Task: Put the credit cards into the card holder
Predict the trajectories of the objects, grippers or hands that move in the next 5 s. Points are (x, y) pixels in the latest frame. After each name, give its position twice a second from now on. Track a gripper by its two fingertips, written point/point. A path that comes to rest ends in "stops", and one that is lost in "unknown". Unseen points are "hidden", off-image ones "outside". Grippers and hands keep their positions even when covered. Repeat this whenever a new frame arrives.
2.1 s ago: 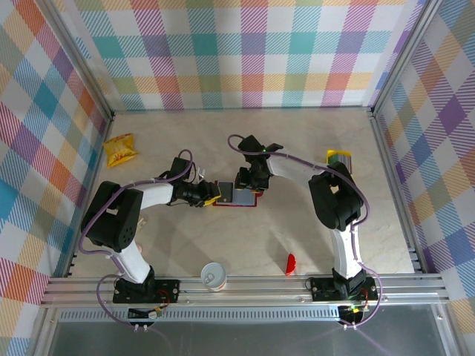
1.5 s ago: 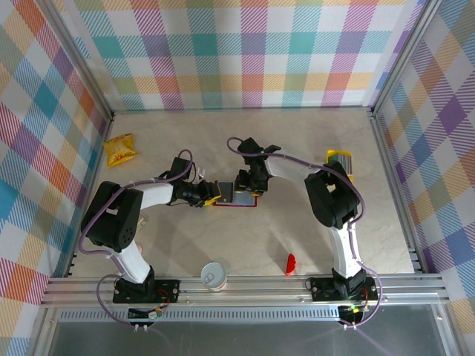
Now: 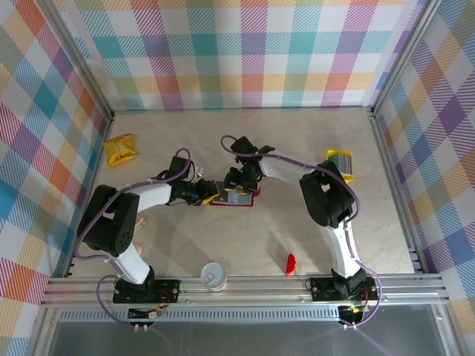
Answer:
red card holder: (232, 194) (228, 194) (228, 194) (228, 194) (228, 194) (228, 194) (228, 194) (237, 192) (249, 189) (254, 188) (254, 188)
black credit card: (220, 192) (218, 192) (218, 192) (218, 192) (218, 192) (218, 192) (218, 192) (227, 191) (239, 190) (243, 190) (243, 190)
robot's left gripper: (212, 197)/(218, 194) (207, 200)/(215, 196) (205, 199)/(213, 194) (206, 199)/(210, 198) (204, 196)/(208, 194) (207, 192)/(211, 190) (207, 193)/(211, 191) (207, 191)/(211, 189) (212, 186)/(216, 184) (224, 191)/(228, 188) (225, 192)/(229, 188)
robot's right gripper: (228, 190)/(238, 192) (227, 189)/(237, 191) (227, 190)/(237, 192) (231, 183)/(242, 185) (259, 185)/(266, 186) (258, 192)/(264, 193) (255, 187)/(260, 187) (266, 183)/(266, 183) (273, 173)/(288, 173) (258, 181)/(270, 180) (259, 185)/(272, 184)

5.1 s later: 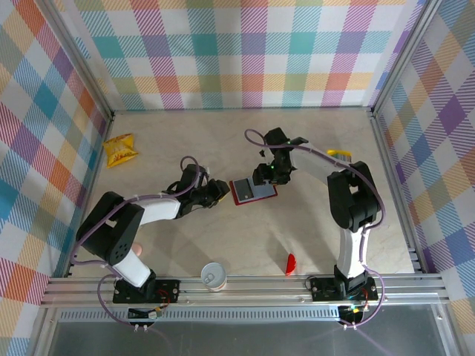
robot's left gripper: (226, 193)/(230, 190) (231, 189)/(231, 189) (232, 192)/(232, 192) (232, 194)/(232, 194) (232, 194)/(232, 194) (232, 194)/(232, 194) (229, 193)/(229, 192) (217, 194)/(217, 194) (214, 196)/(215, 196) (214, 196)/(216, 195) (220, 176)/(233, 169)
robot's right gripper: (258, 185)/(271, 183) (258, 187)/(270, 185) (258, 188)/(271, 186) (256, 188)/(268, 186) (256, 187)/(267, 186) (253, 185)/(262, 184) (249, 183)/(258, 183) (236, 183)/(245, 184) (231, 185)/(240, 186) (232, 181)/(241, 183) (312, 145)/(322, 151)

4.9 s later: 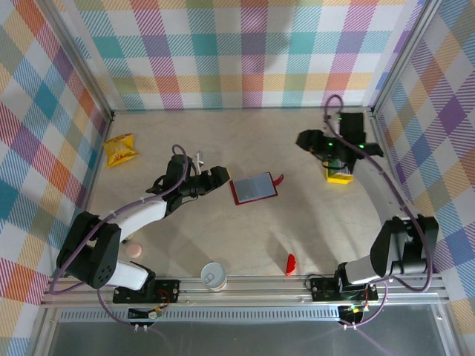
teal credit card: (332, 162) (332, 162) (332, 162) (332, 162) (334, 162) (335, 162) (336, 162) (335, 151) (326, 137) (291, 138) (274, 136)
robot's left gripper: (218, 181)/(229, 175) (233, 169)/(246, 160) (239, 172)/(251, 160) (239, 172)/(251, 160) (238, 172)/(251, 159) (238, 172)/(251, 160) (240, 173)/(252, 161) (238, 170)/(251, 158) (242, 168)/(253, 160) (232, 169)/(241, 163) (237, 159)/(239, 152)
robot's right gripper: (296, 143)/(306, 147) (339, 160)/(350, 166) (337, 163)/(349, 167) (334, 165)/(347, 166) (338, 163)/(353, 162) (343, 160)/(349, 160) (345, 158)/(345, 158) (341, 150)/(341, 150) (332, 136)/(332, 136) (302, 135)/(302, 135) (284, 135)/(284, 135)

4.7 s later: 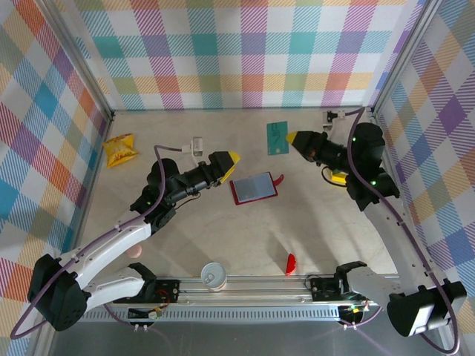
teal credit card: (278, 138) (272, 135) (263, 145) (262, 146) (261, 147) (258, 148) (257, 149) (259, 152) (274, 162) (277, 168) (270, 173)
robot's left gripper: (234, 165)/(239, 157) (243, 160)/(244, 152) (251, 157)/(251, 153) (252, 158)/(252, 155) (246, 160)/(247, 156) (253, 161)/(253, 159) (253, 159)/(253, 159) (251, 165)/(253, 162) (237, 177)/(247, 167) (240, 184)/(251, 172) (236, 187)/(248, 176)
robot's right gripper: (289, 136)/(289, 136) (282, 133)/(282, 133) (273, 144)/(273, 144) (272, 144)/(272, 144) (272, 145)/(272, 145) (268, 146)/(268, 146) (266, 152)/(268, 154) (266, 156)/(266, 156) (283, 166)/(283, 166) (285, 172)/(285, 172) (271, 178)/(271, 178)

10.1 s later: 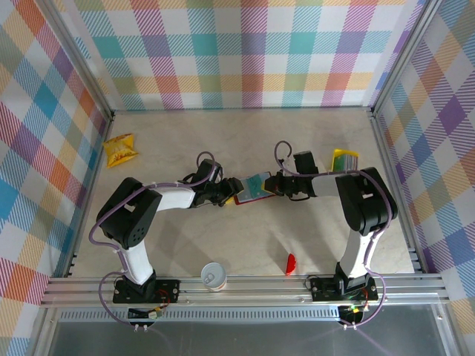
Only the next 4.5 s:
teal credit card: (255, 186) (253, 186) (251, 186) (248, 188) (245, 189) stops
robot's right gripper: (263, 188)/(263, 188) (261, 189)/(261, 189) (259, 189)/(259, 189) (256, 191)/(256, 191) (253, 193)/(253, 193) (250, 193)/(254, 194) (256, 187)/(260, 187) (253, 190)/(256, 190) (252, 193)/(257, 194) (251, 194)/(255, 194)

